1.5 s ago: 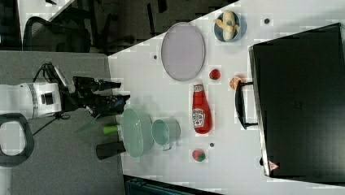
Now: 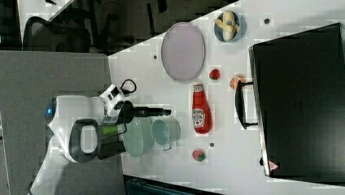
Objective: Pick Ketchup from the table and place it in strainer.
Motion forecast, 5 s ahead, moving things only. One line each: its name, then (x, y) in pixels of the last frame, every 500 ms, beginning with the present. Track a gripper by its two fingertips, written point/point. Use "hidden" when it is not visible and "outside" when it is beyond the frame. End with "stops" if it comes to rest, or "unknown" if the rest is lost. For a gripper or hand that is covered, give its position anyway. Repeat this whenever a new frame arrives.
red ketchup bottle: (201, 112) (201, 112) (200, 111) (199, 110) (197, 110) (183, 111) (157, 115) (141, 121) (128, 128) (125, 132) (127, 136)
robot gripper: (167, 112)/(171, 113) (179, 114)/(184, 115) (188, 115)/(194, 116) (191, 114)/(199, 115) (195, 113)/(204, 115) (184, 116)/(194, 116) (159, 120)/(169, 121) (143, 126)/(152, 127) (130, 133)/(137, 134) (127, 137)/(134, 138) (127, 139)/(133, 141)

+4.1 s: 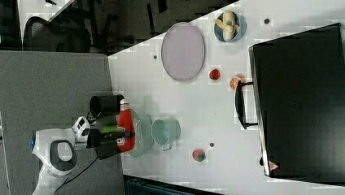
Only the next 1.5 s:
red ketchup bottle: (126, 129) (125, 133) (128, 136) (137, 139)

